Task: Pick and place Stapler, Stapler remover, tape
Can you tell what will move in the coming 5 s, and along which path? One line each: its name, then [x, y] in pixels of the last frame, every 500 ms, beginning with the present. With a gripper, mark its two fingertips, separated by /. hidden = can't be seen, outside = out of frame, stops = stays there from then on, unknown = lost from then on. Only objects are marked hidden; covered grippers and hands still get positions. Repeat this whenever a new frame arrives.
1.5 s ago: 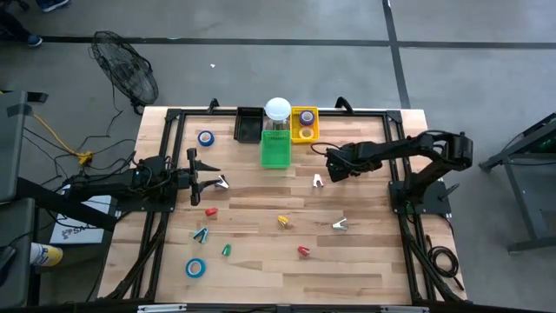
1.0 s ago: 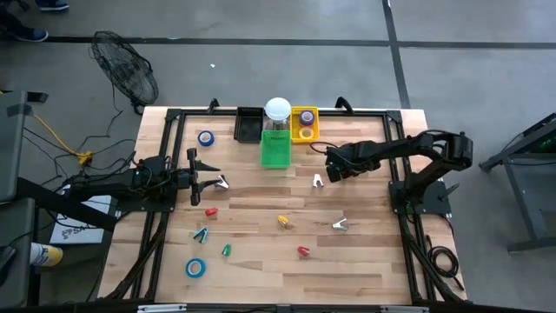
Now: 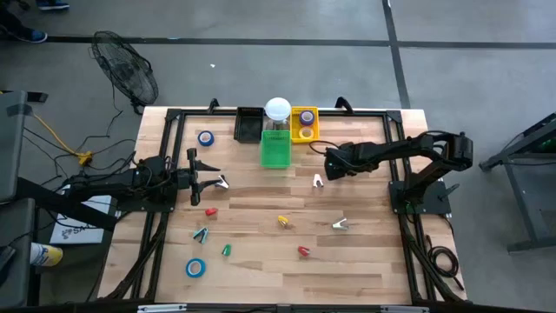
robot's right gripper: [344, 169]/[353, 167] [341, 167]/[350, 165] [342, 168]/[349, 166] [344, 168]/[347, 167] [339, 170]/[341, 169] [317, 165]/[319, 163] [292, 161]/[293, 158] [281, 156]/[281, 154] [281, 154]/[282, 148] [295, 155]/[299, 147] [323, 151]/[331, 147]

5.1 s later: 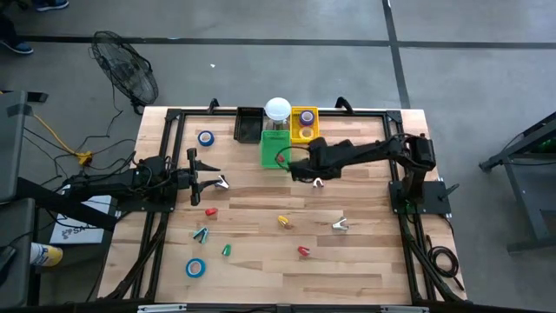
white staple remover: [318, 181] [318, 181] [318, 181] [318, 181] [318, 181] hidden hidden hidden hidden hidden [295, 185]
robot's right gripper: [325, 152]/[333, 148] [321, 179]/[333, 175] [314, 193]/[328, 192] [311, 183]/[325, 181] [309, 182]/[324, 181] [312, 184]/[323, 182] [314, 186]/[320, 185] [314, 192]/[318, 190] [301, 194]/[304, 190] [297, 191]/[299, 186] [296, 188]/[298, 184]

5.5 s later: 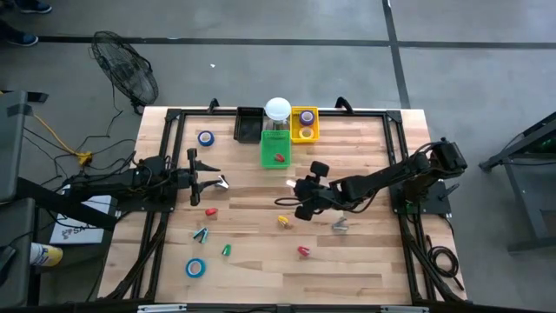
white staple remover: [293, 184] [291, 187] [290, 190] [288, 194] [285, 195] [283, 194] [279, 186] [277, 180] [275, 178] stops
robot's left gripper: [221, 172]/[221, 181] [220, 172]/[221, 181] [220, 174]/[221, 183] [220, 171]/[220, 181] [235, 173]/[235, 182] [258, 178]/[256, 187] [273, 171]/[270, 186] stops
robot's right gripper: [295, 187]/[296, 183] [292, 190]/[293, 185] [293, 193]/[294, 188] [289, 198]/[291, 193] [286, 201]/[287, 196] [282, 197]/[283, 192] [281, 188]/[282, 183] [278, 183]/[278, 178] [275, 179]/[276, 174] stops

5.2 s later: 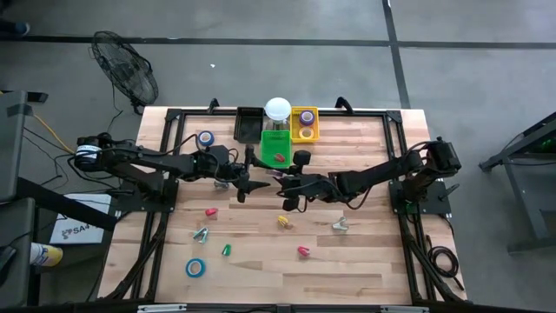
white staple remover: [274, 174] [274, 174] [273, 175] [270, 165] [266, 154] [257, 139] [242, 120] hidden hidden hidden hidden
robot's left gripper: [274, 169]/[271, 183] [274, 170]/[271, 185] [273, 173]/[272, 181] [273, 174]/[272, 179] [270, 163]/[270, 168] [250, 130]/[251, 134] [241, 118]/[242, 123] [248, 120]/[249, 125] [248, 118]/[250, 128] [242, 116]/[244, 128] [240, 131]/[242, 144]
robot's right gripper: [274, 175]/[275, 171] [274, 175]/[275, 170] [274, 175]/[275, 170] [274, 176]/[275, 171] [279, 176]/[283, 165] [296, 173]/[303, 163] [304, 163]/[311, 154] [310, 159]/[316, 151] [322, 160]/[328, 152] [328, 162]/[333, 152] [339, 174]/[342, 163]

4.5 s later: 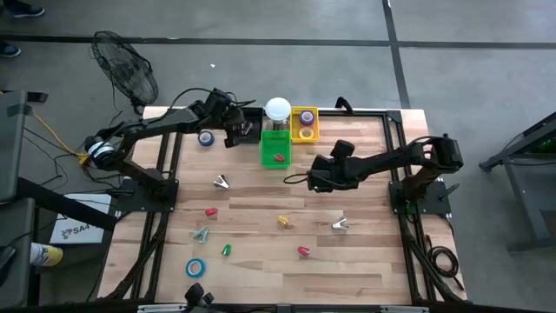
white staple remover: [340, 224] [340, 224] [340, 224] [340, 224] [340, 224] [340, 224] [340, 224] [340, 224] [339, 224] [336, 222] [326, 209]
robot's left gripper: [242, 116]/[244, 128] [240, 131]/[242, 144] [244, 140]/[245, 153] [244, 141]/[246, 154] [244, 141]/[246, 154] [244, 141]/[246, 154] [244, 141]/[246, 154] [244, 141]/[246, 154] [244, 141]/[246, 154] [244, 142]/[246, 154] [249, 141]/[250, 154]
robot's right gripper: [328, 162]/[333, 152] [339, 174]/[342, 163] [340, 198]/[339, 187] [346, 219]/[343, 203] [353, 226]/[349, 210] [350, 228]/[347, 212] [347, 234]/[343, 218] [345, 231]/[341, 216] [345, 230]/[340, 218] [343, 227]/[341, 220] [330, 208]/[330, 204]

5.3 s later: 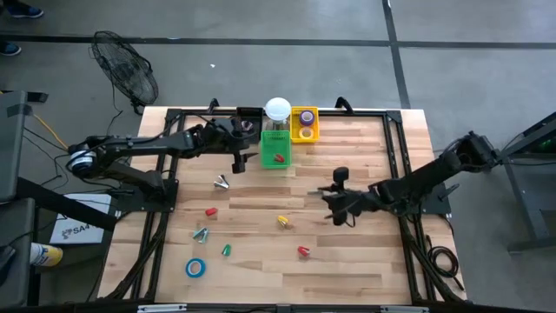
white staple remover: [314, 193] [303, 172] [299, 166] [294, 167] [293, 166] [293, 166] [292, 166] [291, 164] [290, 163] [283, 151] [275, 143]
robot's left gripper: [258, 139]/[259, 153] [279, 151]/[279, 166] [291, 155]/[291, 169] [293, 159]/[292, 173] [292, 157]/[291, 172] [292, 159]/[291, 169] [292, 163]/[291, 169] [292, 164]/[291, 170] [291, 164]/[291, 170] [279, 146]/[280, 151] [271, 137]/[273, 142]
robot's right gripper: [318, 195]/[318, 190] [306, 173]/[307, 168] [301, 169]/[301, 164] [294, 168]/[294, 163] [293, 168]/[294, 163] [293, 169]/[294, 164] [293, 169]/[294, 164] [293, 169]/[294, 164] [293, 171]/[295, 161] [301, 165]/[304, 155] [304, 166]/[307, 156]

